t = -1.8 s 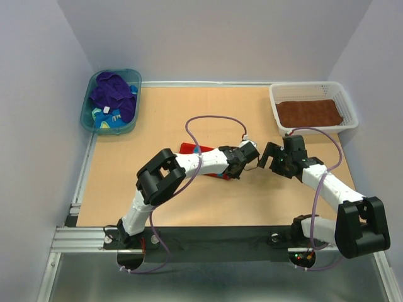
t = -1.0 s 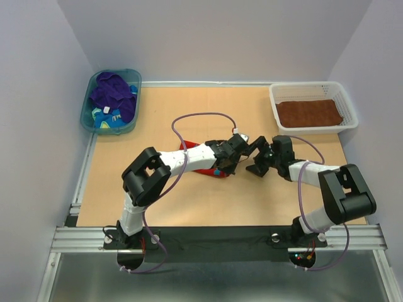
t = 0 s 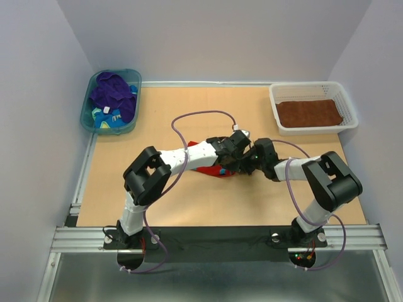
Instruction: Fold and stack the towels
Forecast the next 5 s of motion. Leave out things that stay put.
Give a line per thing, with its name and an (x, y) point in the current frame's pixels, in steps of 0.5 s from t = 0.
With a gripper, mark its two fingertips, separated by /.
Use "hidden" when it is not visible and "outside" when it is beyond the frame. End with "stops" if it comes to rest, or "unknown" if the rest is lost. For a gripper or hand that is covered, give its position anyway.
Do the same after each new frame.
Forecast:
red patterned towel: (212, 159) (220, 149) (251, 126) (276, 111) (293, 110) (304, 113) stops
robot's left gripper: (233, 169)/(236, 170) (207, 144)/(223, 146) (163, 139)/(179, 139) (167, 138)/(182, 139) (162, 139)/(178, 140) (162, 140)/(178, 141) (163, 140)/(179, 142) (151, 127)/(169, 128) (121, 134)/(144, 128) (116, 139)/(138, 132) (115, 114)/(133, 105)
robot's right gripper: (229, 164)/(229, 164) (235, 146)/(235, 146) (267, 112)/(267, 112) (297, 100)/(297, 100) (316, 102)/(316, 102) (317, 100)/(320, 99) (326, 103)/(343, 99) (334, 89)/(359, 95) (333, 107)/(357, 120) (297, 133)/(318, 138) (283, 146)/(304, 146)

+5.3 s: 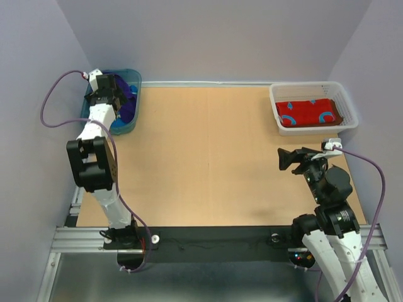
blue and green towel: (110, 116) (110, 116) (108, 111) (106, 104) (107, 114) (109, 120) (110, 122) (109, 121) (99, 106) (143, 74) (202, 133)
purple towel: (114, 96) (114, 96) (115, 95) (117, 95) (117, 99) (117, 100) (116, 101) (116, 101) (115, 102) (112, 103) (110, 103)
robot's left gripper: (104, 110)/(120, 101) (108, 124)/(120, 116) (115, 121)/(115, 121) (99, 95)/(99, 95) (98, 109)/(109, 102) (100, 123)/(111, 115) (90, 129)/(100, 119) (99, 127)/(100, 126) (71, 77)/(71, 77) (137, 7)/(137, 7) (205, 126)/(205, 126)
robot's right gripper: (280, 147)/(301, 146) (279, 148)/(300, 147) (279, 147)/(300, 147) (279, 147)/(300, 146) (279, 147)/(300, 146) (279, 147)/(300, 146) (278, 148)/(299, 147) (278, 148)/(299, 147) (277, 148)/(298, 147) (276, 143)/(297, 142) (275, 124)/(299, 120)

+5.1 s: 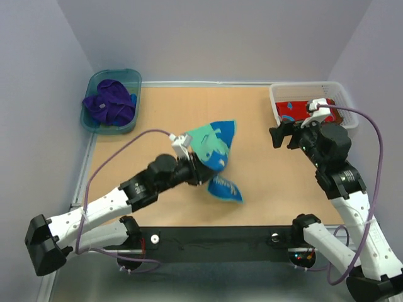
blue and green towel: (217, 157) (220, 180) (220, 187) (220, 187) (220, 187) (217, 166) (208, 112) (204, 92) (208, 120) (211, 147) (207, 141)
robot's left gripper: (214, 169)/(215, 169) (190, 166)/(203, 163) (183, 144)/(197, 144) (182, 148)/(195, 150) (183, 147)/(193, 149) (188, 144)/(188, 144) (179, 82)/(179, 82) (164, 68)/(164, 68) (163, 72)/(163, 72) (174, 88)/(174, 88) (176, 92)/(176, 92)
robot's right gripper: (269, 127)/(292, 123) (252, 139)/(265, 137) (240, 132)/(247, 129) (235, 137)/(240, 134) (234, 135)/(236, 134) (235, 134)/(235, 134) (242, 85)/(242, 85) (262, 67)/(262, 67) (261, 65)/(261, 65) (237, 85)/(237, 85) (234, 92)/(234, 92)

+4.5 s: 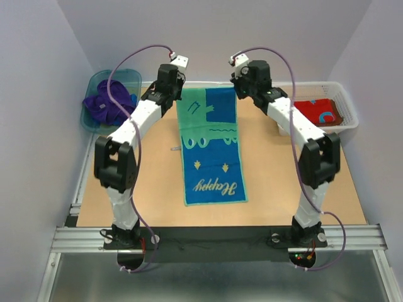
blue and green towel: (211, 147) (207, 141) (206, 145) (207, 152) (207, 153) (207, 154) (206, 150) (206, 137) (206, 145) (206, 152) (206, 155)
robot's left gripper: (174, 88)/(174, 88) (176, 92)/(176, 92) (173, 113)/(173, 113) (175, 141)/(175, 141) (173, 134)/(173, 134) (175, 153)/(175, 153) (175, 121)/(175, 121) (173, 96)/(173, 96) (172, 136)/(172, 136) (171, 130)/(171, 130) (175, 158)/(175, 158)
robot's right gripper: (237, 85)/(237, 85) (234, 92)/(234, 92) (237, 107)/(237, 107) (238, 136)/(238, 136) (239, 131)/(239, 131) (239, 155)/(239, 155) (239, 122)/(239, 122) (238, 99)/(238, 99) (236, 133)/(236, 133) (237, 132)/(237, 132) (238, 158)/(238, 158)

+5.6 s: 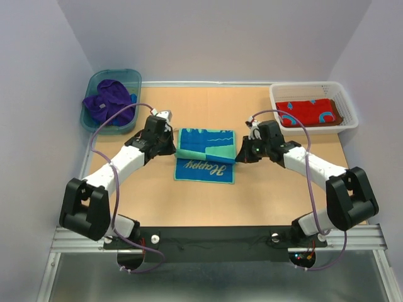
robot's left gripper: (174, 149)/(174, 149) (164, 166)/(172, 165) (161, 160)/(175, 157) (161, 169)/(173, 166) (163, 170)/(175, 167) (163, 170)/(175, 167) (163, 170)/(175, 167) (172, 176)/(176, 175) (174, 178)/(176, 177) stops
robot's right gripper: (237, 159)/(237, 159) (238, 179)/(241, 178) (232, 171)/(237, 170) (225, 178)/(230, 177) (225, 179)/(228, 179) (228, 178)/(228, 178) (230, 176)/(230, 176) (232, 180)/(232, 180) stops

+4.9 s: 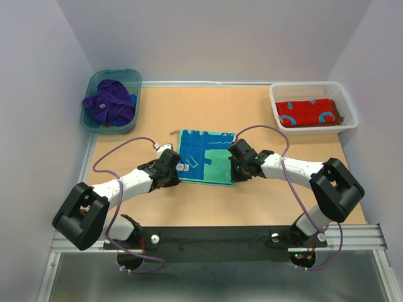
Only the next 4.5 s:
robot's left gripper: (174, 181)/(176, 181) (175, 180)/(177, 179) (176, 180)/(176, 180) (176, 180)/(176, 180) (176, 180)/(176, 180) (172, 178)/(180, 176) (177, 178)/(179, 178) (179, 175)/(179, 175) (167, 175)/(184, 171) (178, 170)/(186, 169)
robot's right gripper: (232, 180)/(232, 180) (232, 180)/(232, 180) (232, 179)/(232, 179) (234, 178)/(234, 178) (236, 182)/(236, 182) (235, 185)/(235, 185) (235, 185)/(235, 185) (232, 186)/(232, 186) (233, 187)/(239, 186) (246, 145)/(248, 146)

